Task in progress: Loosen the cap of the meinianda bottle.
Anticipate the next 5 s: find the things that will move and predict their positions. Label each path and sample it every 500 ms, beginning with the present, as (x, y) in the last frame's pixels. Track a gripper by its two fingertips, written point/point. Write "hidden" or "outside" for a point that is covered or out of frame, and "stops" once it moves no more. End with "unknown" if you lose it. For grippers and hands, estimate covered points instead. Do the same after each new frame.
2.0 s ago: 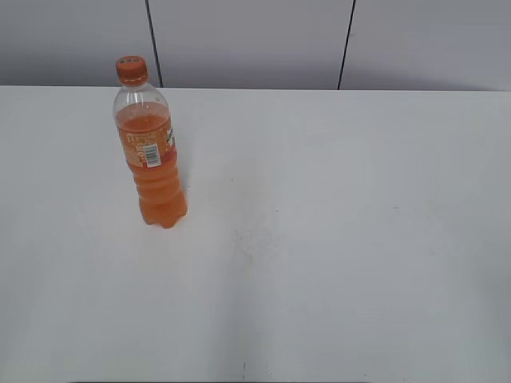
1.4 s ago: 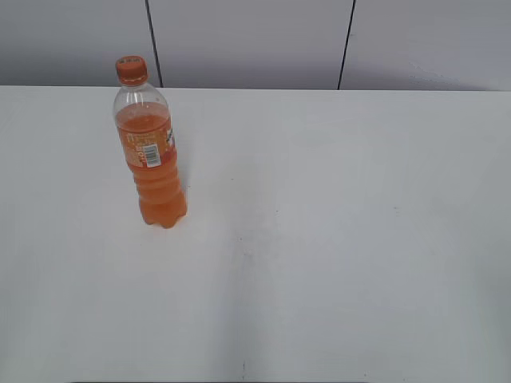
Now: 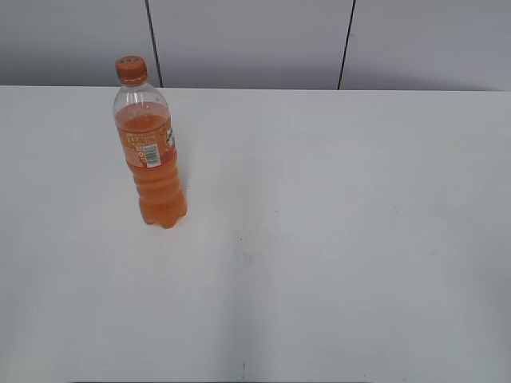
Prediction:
orange soda bottle: (150, 148) (150, 148) (150, 148) (150, 148) (150, 148) (150, 148) (150, 148) (150, 148) (155, 147) (157, 147) (172, 150)
robot's left gripper: outside outside outside outside outside outside/(31, 126) (53, 144)/(71, 170) (88, 148)/(97, 175) (155, 156)/(158, 179) (182, 164)/(184, 187) (185, 166)/(187, 184)

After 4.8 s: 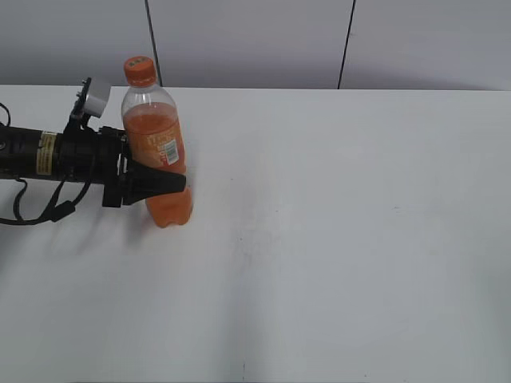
orange soda bottle: (157, 148) (196, 155) (275, 159) (274, 173) (274, 188) stops
robot's left gripper: (183, 165)/(185, 183) (218, 175)/(218, 195) (301, 182)/(301, 208) (296, 203)/(298, 228) stops
robot's right gripper: outside outside outside outside outside outside outside outside outside outside (506, 1)/outside

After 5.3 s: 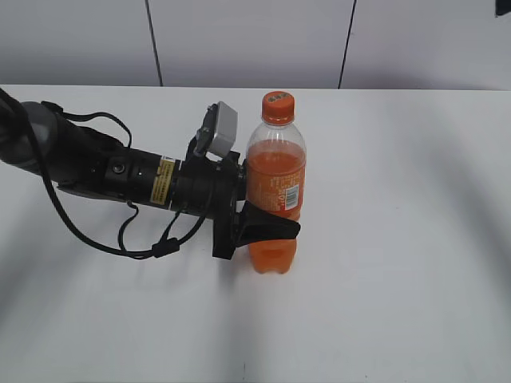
robot's right gripper: outside/(486, 12) (315, 40)/(349, 56) (255, 62)/(292, 77) (262, 74)/(298, 86) (262, 89)/(298, 100) (262, 99)/(297, 109) (256, 105)/(292, 114) (261, 106)/(290, 113) (262, 106)/(290, 113) (264, 111)/(289, 108) (267, 116)/(283, 104)

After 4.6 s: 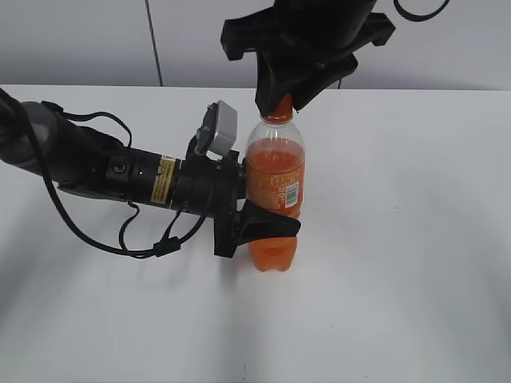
robot's right gripper: (264, 112)/(288, 107) (267, 116)/(282, 103) (270, 119)/(278, 101) (274, 121)/(272, 100) (276, 121)/(269, 100) (274, 122)/(267, 101) (272, 127)/(265, 99) (262, 108)/(264, 79) (243, 81)/(272, 71) (249, 59)/(289, 65) (258, 58)/(298, 68)

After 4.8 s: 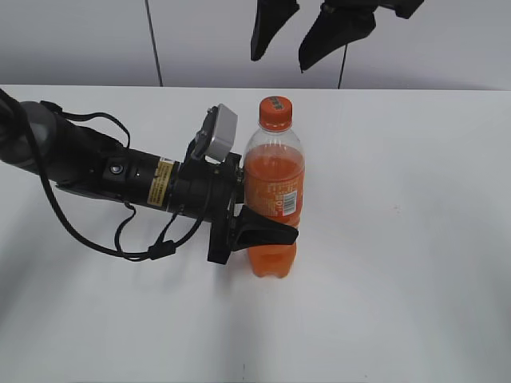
robot's right gripper: (257, 56)/(297, 65) (262, 85)/(301, 95) (253, 104)/(291, 113) (249, 110)/(287, 119) (258, 112)/(286, 116) (259, 117)/(283, 111) (258, 126)/(268, 109) (262, 129)/(261, 108) (266, 132)/(255, 109) stops

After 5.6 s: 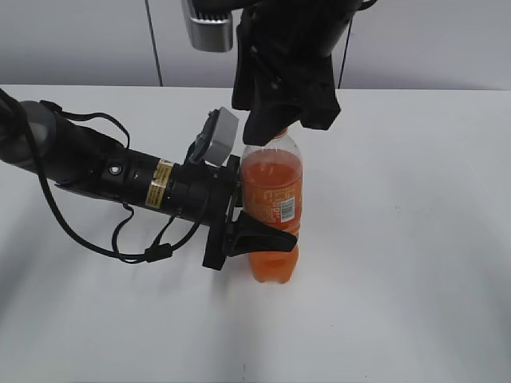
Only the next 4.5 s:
robot's right gripper: (251, 140)/(240, 111) (242, 127)/(236, 92) (213, 90)/(243, 77) (242, 47)/(287, 56) (258, 75)/(303, 84) (245, 103)/(288, 111) (242, 110)/(285, 118) (250, 112)/(281, 117) (252, 114)/(280, 116) (255, 122)/(273, 110)

